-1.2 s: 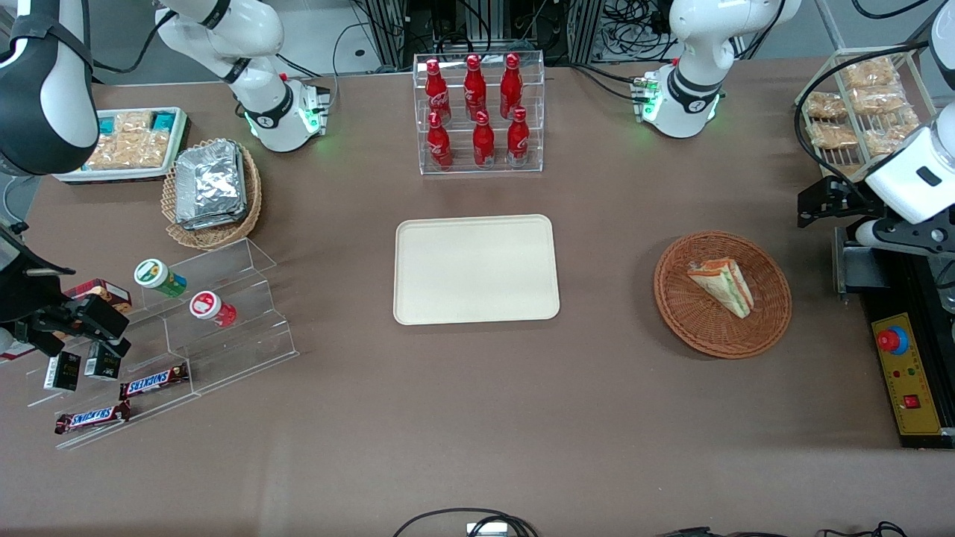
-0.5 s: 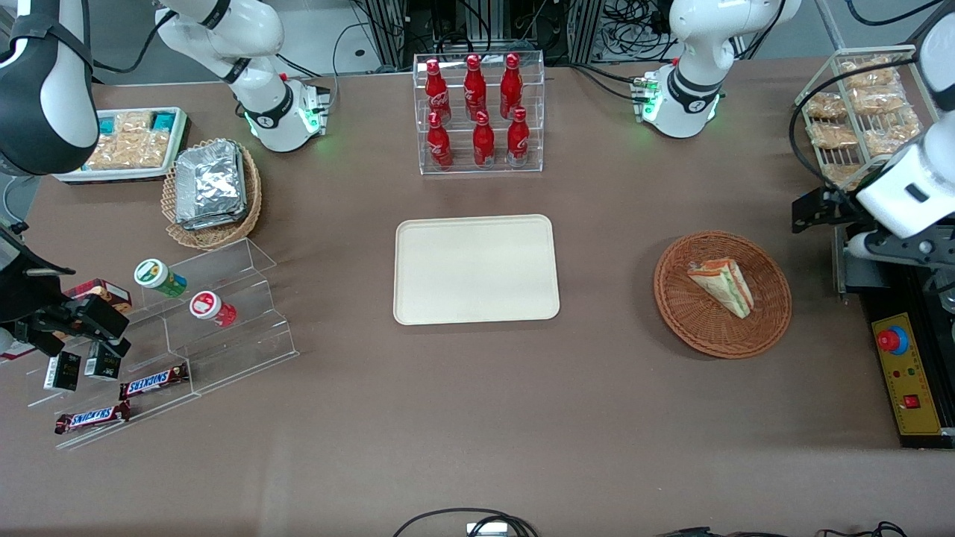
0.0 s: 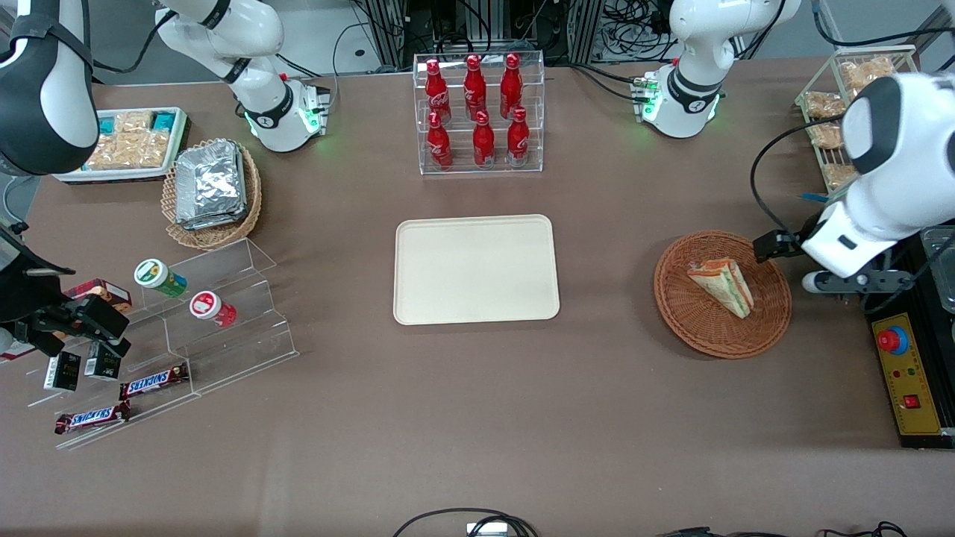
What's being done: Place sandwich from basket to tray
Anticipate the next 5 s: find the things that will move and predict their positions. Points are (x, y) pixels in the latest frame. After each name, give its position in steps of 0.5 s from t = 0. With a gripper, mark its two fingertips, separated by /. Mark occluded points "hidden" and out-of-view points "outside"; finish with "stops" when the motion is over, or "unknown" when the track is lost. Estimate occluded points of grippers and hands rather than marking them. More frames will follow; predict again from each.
wrapped triangular sandwich: (724, 286) (724, 286) (724, 286) (724, 286) (724, 286) (724, 286) (725, 287) (738, 289) (711, 295) (639, 287) (585, 272)
gripper: (759, 259)/(812, 258) (745, 268)/(789, 257) (729, 275)/(766, 258) (717, 279)/(750, 261) (711, 285)/(742, 266) (710, 286)/(734, 270) (717, 283)/(727, 277) (735, 281)/(741, 277) (705, 284)/(714, 281) (628, 266)/(637, 265) (563, 246)/(572, 246)

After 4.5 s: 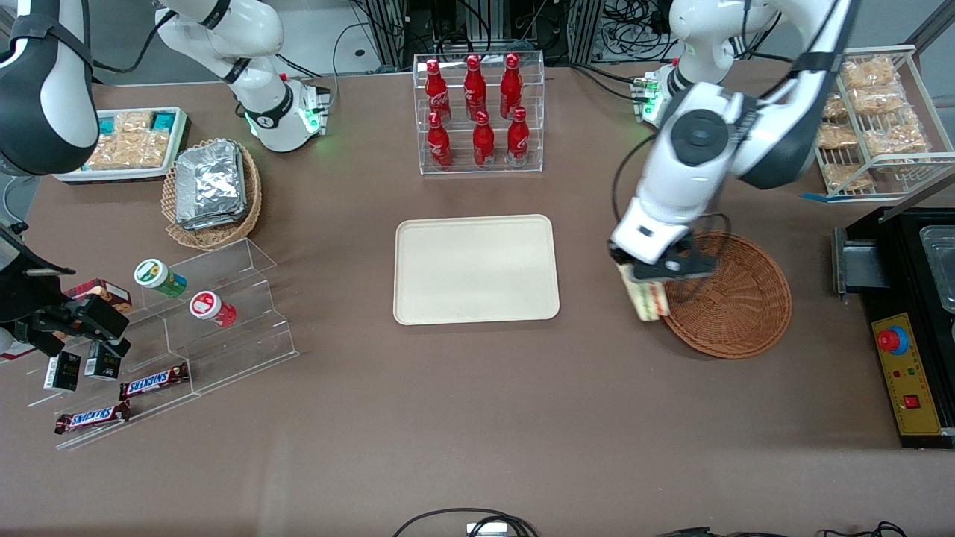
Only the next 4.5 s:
wrapped triangular sandwich: (643, 288) (589, 273) (535, 259) (522, 252) (521, 251) hidden hidden (521, 251) stops
gripper: (634, 268)/(644, 267) (568, 247)/(577, 247) (522, 235)/(530, 237) (518, 238)/(524, 239) (511, 237)/(533, 241) (501, 249)/(540, 250) (558, 296)/(603, 283) (612, 311)/(658, 291) (654, 318)/(701, 296) (755, 267)/(813, 255)

